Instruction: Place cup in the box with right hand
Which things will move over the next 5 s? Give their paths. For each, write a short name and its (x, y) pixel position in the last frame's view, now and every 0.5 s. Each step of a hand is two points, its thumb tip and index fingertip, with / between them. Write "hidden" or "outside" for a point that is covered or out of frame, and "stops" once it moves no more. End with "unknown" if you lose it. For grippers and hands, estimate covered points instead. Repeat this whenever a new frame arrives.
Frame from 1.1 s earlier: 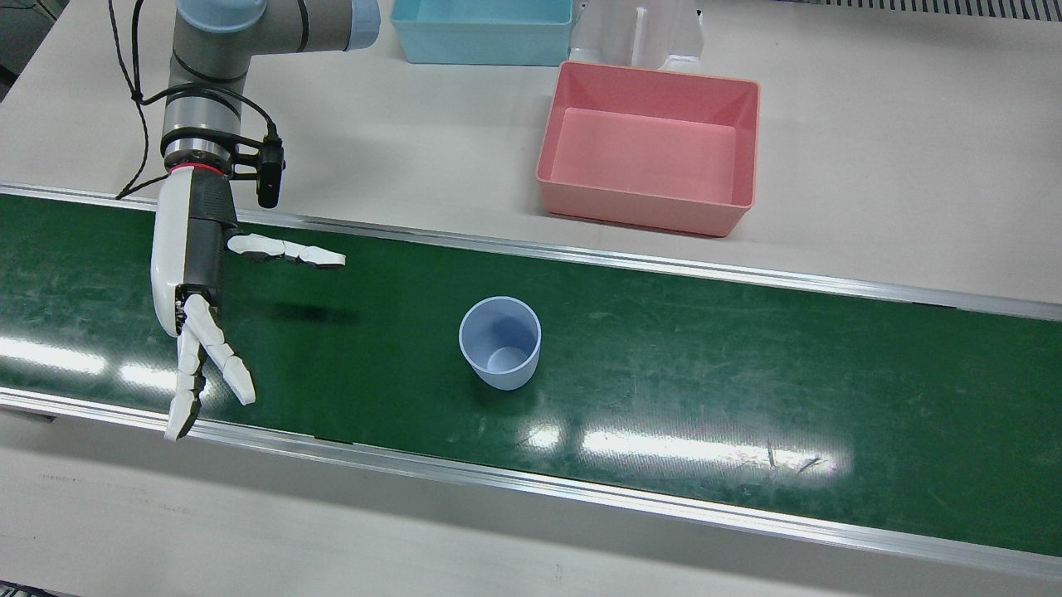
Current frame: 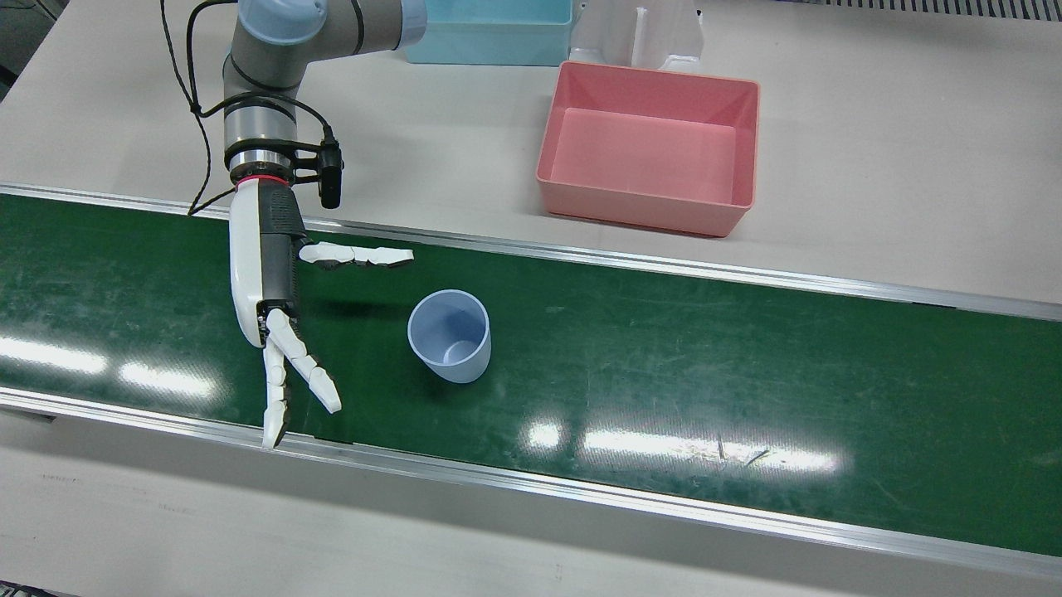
light blue plastic cup: (450, 337) (427, 333) (405, 330) (385, 327) (368, 322) (381, 294) (393, 266) (495, 163) (571, 115) (624, 101) (640, 118)
white five-fingered robot hand: (412, 255)/(337, 408) (419, 254)/(349, 406) (427, 252)/(360, 405) (429, 257)/(363, 409) (431, 259)/(369, 408) (431, 245)/(397, 367) (431, 231)/(426, 326) (497, 131)/(546, 217) (559, 85)/(626, 164) (610, 74)/(678, 142) (633, 61)/(691, 135)

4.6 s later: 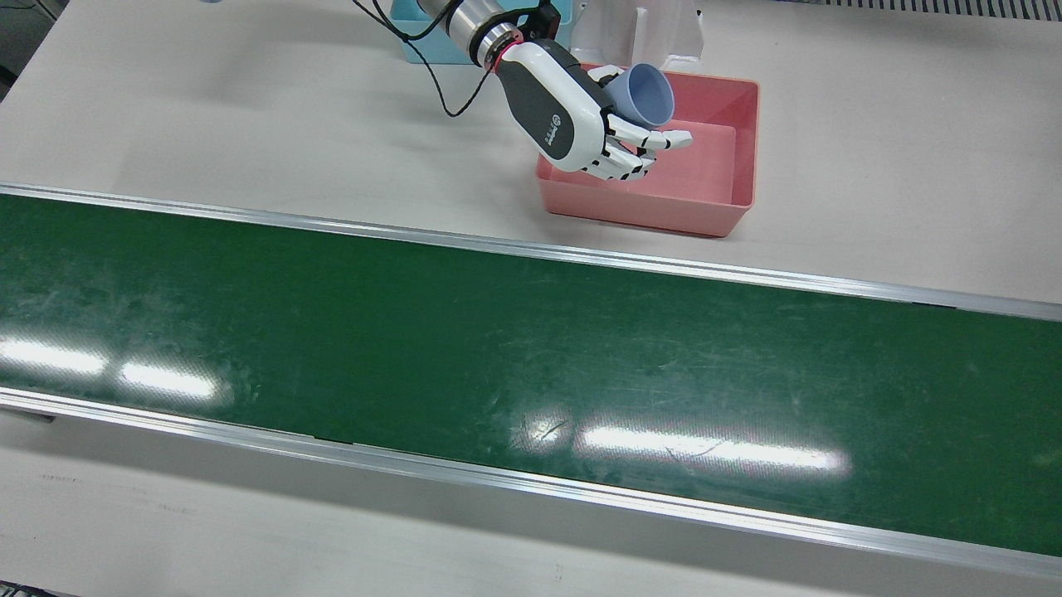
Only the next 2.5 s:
light blue plastic cup: (636, 98) (641, 123) (646, 148) (650, 171) stops
white five-fingered robot hand: (621, 71)/(689, 138) (637, 59)/(692, 135) (653, 46)/(695, 132) (646, 39)/(668, 135) (409, 85)/(334, 196) (209, 124)/(50, 247)

